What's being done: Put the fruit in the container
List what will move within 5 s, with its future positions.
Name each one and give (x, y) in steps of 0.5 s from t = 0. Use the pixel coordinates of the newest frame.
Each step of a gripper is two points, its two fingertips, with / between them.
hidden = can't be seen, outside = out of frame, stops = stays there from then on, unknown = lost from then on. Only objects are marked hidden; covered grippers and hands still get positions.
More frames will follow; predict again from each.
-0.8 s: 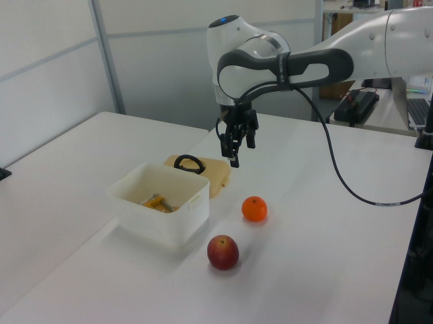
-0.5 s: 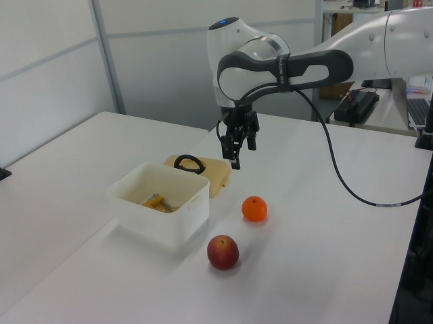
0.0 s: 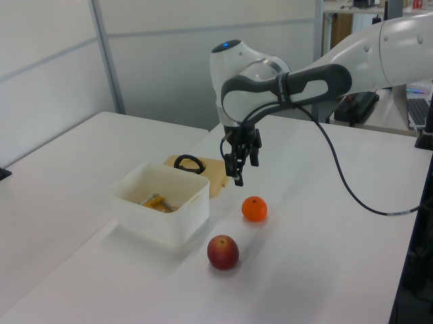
orange: (254, 209) (254, 209) (254, 209) (256, 207) (250, 194) (219, 164) (195, 179) (189, 200) (189, 205) stops
gripper: (254, 167)/(240, 185) (258, 181)/(244, 200) (265, 189)/(252, 209) (264, 197)/(253, 216) (257, 187)/(246, 202) (231, 160)/(213, 170) (200, 177)/(179, 186) (203, 174)/(177, 185) (217, 184)/(191, 199) (231, 221)/(209, 242) (238, 241)/(220, 265)

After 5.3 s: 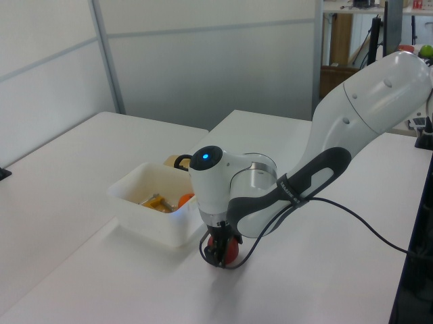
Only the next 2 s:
red apple: (223, 249) (208, 202) (196, 165) (177, 194) (166, 215)
gripper: (238, 244)/(222, 266) (224, 204)/(204, 221) (210, 168)/(187, 178) (199, 184)/(174, 194) (203, 179)/(176, 191)

